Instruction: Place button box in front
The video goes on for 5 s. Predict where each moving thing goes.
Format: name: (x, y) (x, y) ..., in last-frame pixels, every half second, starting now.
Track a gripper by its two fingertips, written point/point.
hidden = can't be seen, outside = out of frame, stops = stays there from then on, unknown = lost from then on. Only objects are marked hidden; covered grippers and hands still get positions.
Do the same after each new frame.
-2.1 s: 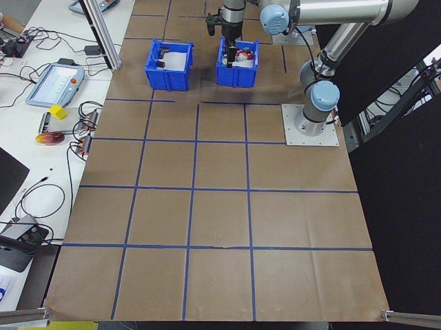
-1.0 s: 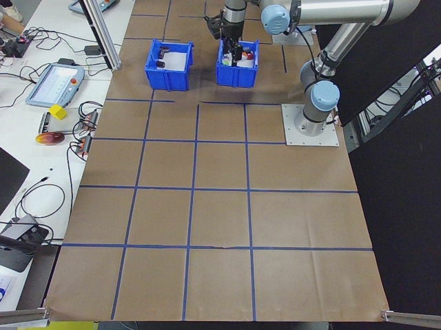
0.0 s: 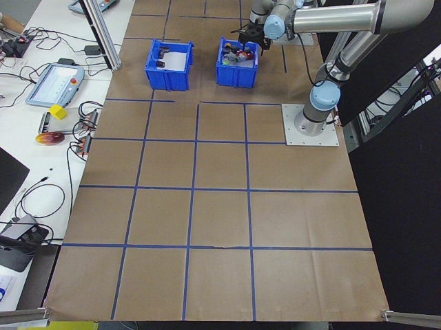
blue bin with many colorful buttons: (237, 63) (237, 63) (237, 63) (236, 63) (235, 64) (233, 64) (233, 66) (232, 69) (223, 73) (200, 73) (176, 71)
blue bin with few dark buttons: (170, 65) (170, 65) (170, 65) (170, 65) (170, 65) (170, 65) (162, 57) (153, 45) (152, 21) (162, 9) (175, 3)
robot's left gripper: (260, 55)/(244, 51) (262, 56)/(246, 53) (259, 58)/(247, 56) (254, 60)/(254, 60) (252, 59)/(252, 59) (250, 58)/(250, 58) (251, 61)/(251, 61) (250, 63)/(250, 63) (241, 67)/(241, 67) (217, 73)/(217, 73) (196, 66)/(196, 66)
robot's right gripper: outside (196, 10)/(182, 5) (194, 31)/(177, 28) (197, 47)/(180, 46) (197, 59)/(180, 58) (191, 66)/(187, 66) (186, 64)/(185, 64) (173, 48)/(173, 48) (169, 19)/(169, 19) outside outside

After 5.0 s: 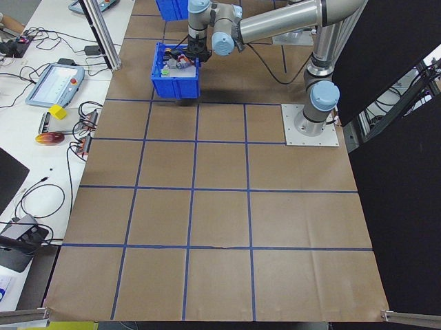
blue bin with many colorful buttons: (176, 72) (170, 63) stops
blue bin with few dark buttons: (174, 3) (185, 5) (192, 5) (199, 4) (206, 5) (212, 9) (217, 17) (222, 30) (227, 43) (231, 48) (235, 53)
robot's left gripper: (197, 67)/(197, 67) (189, 58)/(189, 58) (188, 55)/(184, 54) (192, 57)/(178, 55) (194, 49)/(180, 46) (217, 43)/(201, 36) (224, 58)/(219, 46) (221, 58)/(224, 45) (218, 60)/(221, 47) stops
robot's right gripper: outside outside outside outside outside (227, 2)/(226, 2) (233, 10)/(232, 10) (239, 23)/(238, 23) (244, 40)/(243, 40) (249, 47)/(247, 46) (252, 50)/(251, 50)

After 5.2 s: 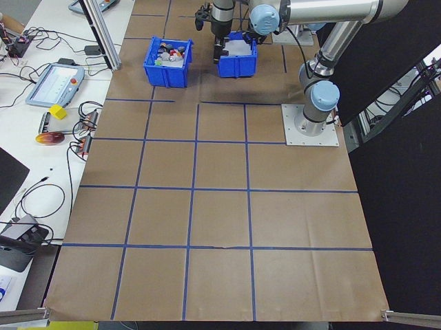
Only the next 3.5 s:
robot's left gripper: (216, 64)/(219, 50) (216, 66)/(218, 51) (217, 66)/(218, 52) (217, 66)/(218, 52) (217, 65)/(219, 51) (226, 64)/(225, 49) (232, 60)/(231, 45) (234, 58)/(233, 44)
robot's right gripper: (253, 50)/(251, 50) (260, 48)/(244, 48) (256, 44)/(240, 42) (247, 27)/(230, 23) (226, 4)/outside outside outside outside

